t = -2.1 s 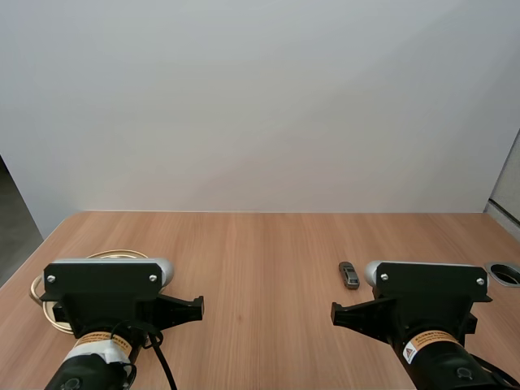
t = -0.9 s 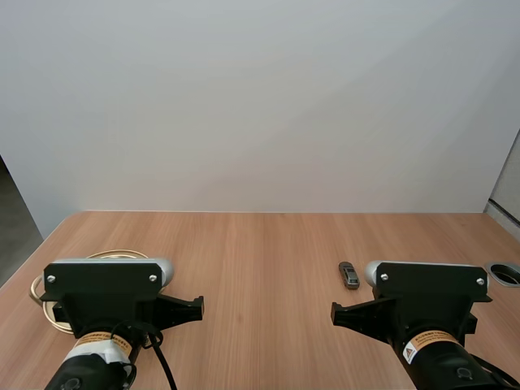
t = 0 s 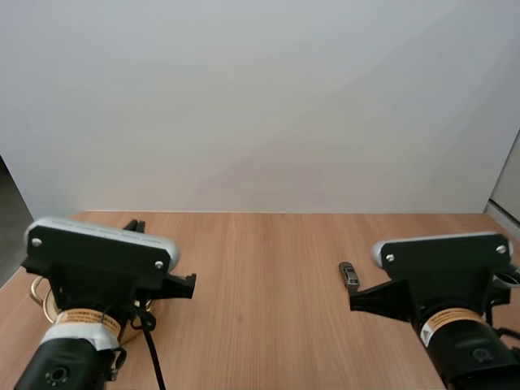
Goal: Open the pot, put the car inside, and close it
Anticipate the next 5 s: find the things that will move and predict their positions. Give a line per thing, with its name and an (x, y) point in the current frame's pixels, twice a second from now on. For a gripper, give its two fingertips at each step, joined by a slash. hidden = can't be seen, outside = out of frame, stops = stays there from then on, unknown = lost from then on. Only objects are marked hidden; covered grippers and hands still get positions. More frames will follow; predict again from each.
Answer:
gold pot lid with black knob: (101, 289) (101, 289) (101, 289) (101, 289) (101, 289) (101, 289) (101, 289) (102, 290) (109, 289) (113, 191) (102, 113)
robot's left gripper: (135, 225)/(137, 225) (35, 138)/(35, 138) (3, 116)/(3, 116) (66, 191)/(68, 192) (66, 219)/(110, 233) (78, 244)/(119, 256) (87, 261)/(124, 273) (85, 274)/(110, 280) (104, 274)/(120, 277) (102, 184)/(119, 187) (86, 8)/(114, 14)
robot's right gripper: (405, 262)/(405, 262) (470, 140)/(470, 140) (407, 180)/(407, 180) (387, 204)/(387, 204) (383, 211)/(383, 211) (384, 220)/(384, 220) (384, 225)/(384, 225) (384, 226)/(384, 226) (384, 226)/(384, 226) (375, 213)/(375, 213) (345, 211)/(387, 199)

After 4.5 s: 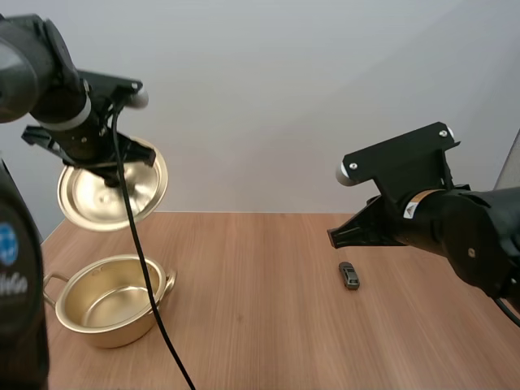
gold pot lid with black knob: (113, 184) (101, 108) (89, 31) (84, 0) (86, 0) (88, 0) (88, 0) (89, 0) (91, 0) (93, 0) (104, 0)
small dark grey toy car: (349, 275) (349, 275) (349, 275) (349, 275) (349, 275) (350, 273) (351, 273) (351, 273) (352, 272) (357, 270) (298, 220)
robot's left gripper: (102, 172)/(120, 176) outside/(111, 5) outside outside outside outside outside outside outside outside outside
robot's right gripper: (372, 213)/(373, 212) (346, 211)/(387, 199) (337, 254)/(371, 241) (340, 264)/(374, 254) (332, 271)/(365, 260) (345, 272)/(353, 270) (349, 268)/(349, 268) (342, 269)/(356, 264) (346, 277)/(365, 270) (349, 277)/(364, 271) (291, 218)/(306, 210)

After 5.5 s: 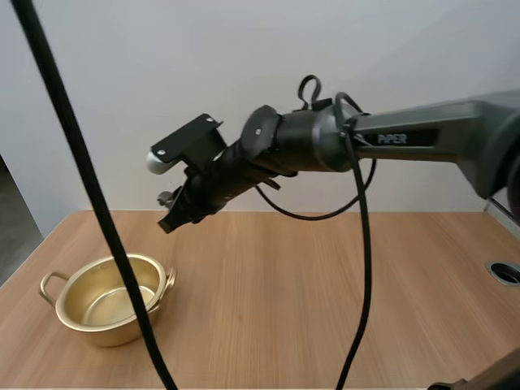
gold pot lid with black knob: hidden hidden (0, 0) (0, 0) (13, 33) (58, 142) (99, 239) (105, 263) (112, 287) stops
small dark grey toy car: (172, 201) (105, 268) (100, 292) (106, 301) (111, 310) (111, 310) (111, 310) hidden hidden hidden hidden
robot's left gripper: outside outside outside outside outside (48, 144)/(74, 150) (94, 233)/(113, 236) (103, 263)/(120, 266) (108, 276)/(125, 278) (86, 242)/(130, 248) (83, 124)/(138, 121)
robot's right gripper: (170, 219)/(184, 207) (95, 285)/(107, 267) (105, 303)/(115, 285) (109, 308)/(120, 284) (123, 257)/(123, 257) (219, 142)/(219, 142) (328, 81)/(328, 81) (335, 76)/(335, 76) (337, 85)/(337, 85) (336, 89)/(336, 88) (342, 92)/(342, 92)

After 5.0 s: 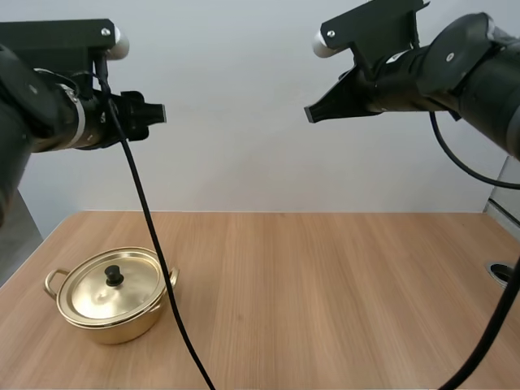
robot's left gripper: (83, 124)/(138, 121) (105, 138)/(170, 142) (101, 220)/(161, 224) (108, 255)/(164, 255) (96, 227)/(157, 232) (118, 272)/(171, 271) (119, 276)/(171, 274) (120, 278)/(171, 275) (145, 276)/(146, 276) stops
robot's right gripper: (342, 92)/(342, 92) (370, 117)/(370, 117) (365, 202)/(365, 202) (362, 252)/(362, 252) (365, 261)/(365, 261) (366, 262)/(366, 262) (369, 264)/(369, 264) (370, 265)/(370, 265) (370, 265)/(370, 265) (374, 266)/(374, 266) (385, 290)/(385, 290)

